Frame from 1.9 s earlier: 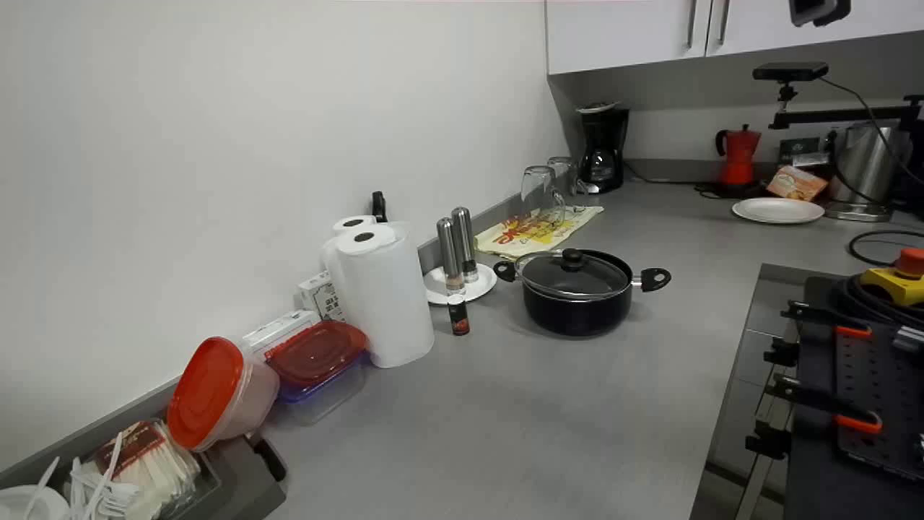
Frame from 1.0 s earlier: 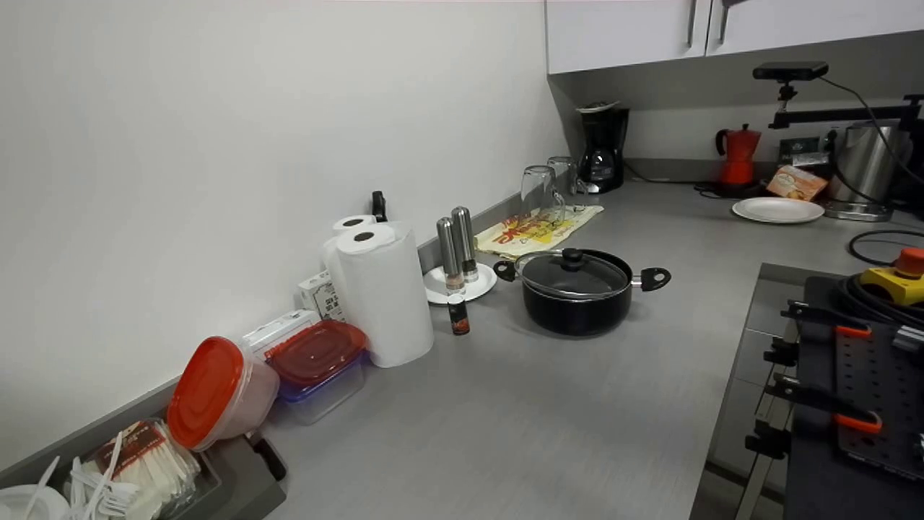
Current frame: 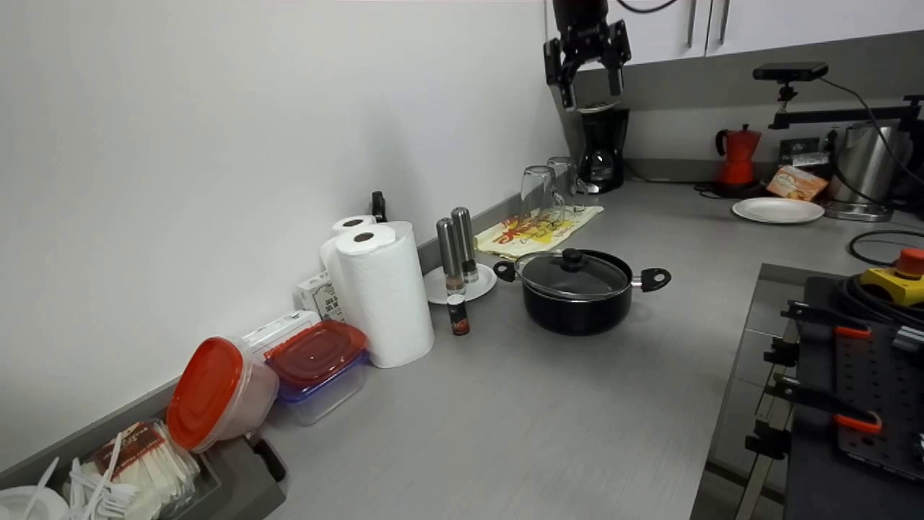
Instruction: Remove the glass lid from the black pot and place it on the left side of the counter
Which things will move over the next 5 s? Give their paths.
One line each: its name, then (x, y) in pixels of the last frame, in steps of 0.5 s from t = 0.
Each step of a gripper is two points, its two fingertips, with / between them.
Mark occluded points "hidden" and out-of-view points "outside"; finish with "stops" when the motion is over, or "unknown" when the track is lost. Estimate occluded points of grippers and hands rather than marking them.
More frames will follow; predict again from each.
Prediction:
gripper: (615, 97)/(574, 113) (622, 181)/(579, 195) (621, 206)/(577, 218) (597, 186)/(554, 190) (592, 233)/(550, 237) (604, 253)/(562, 257) (603, 245)/(562, 248) (591, 240)/(551, 243) (594, 252)/(555, 255) (591, 258)/(558, 262) (583, 260)/(562, 262)

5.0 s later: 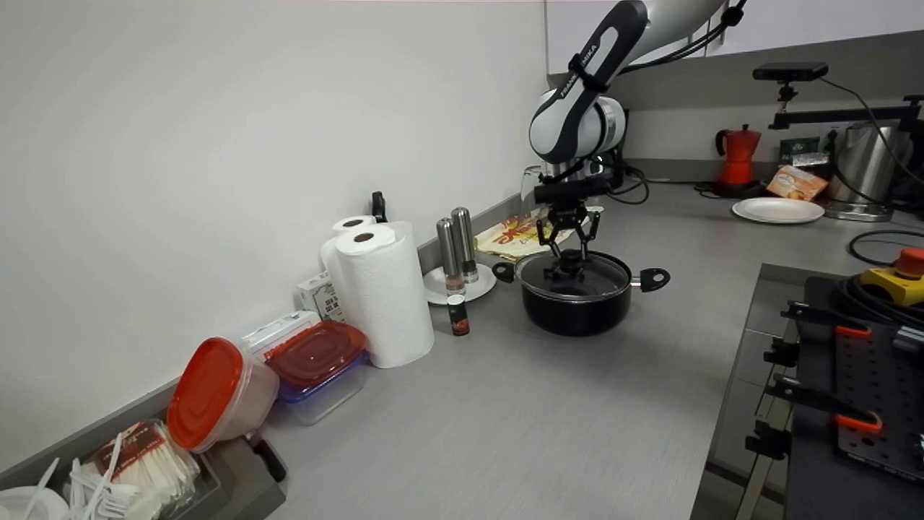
glass lid with black knob: (573, 274) (572, 273) (564, 268) (547, 269) (527, 274) (493, 303) (461, 367) (479, 418) (487, 437) stops
gripper: (583, 260)/(562, 262) (582, 259)/(561, 261) (570, 251)/(549, 253) (562, 247)/(541, 249) (534, 254)/(512, 258) (499, 277)/(475, 285) (466, 334)/(441, 346) (485, 387)/(460, 401) (497, 407)/(473, 422) (491, 406)/(467, 421) (492, 401)/(459, 421)

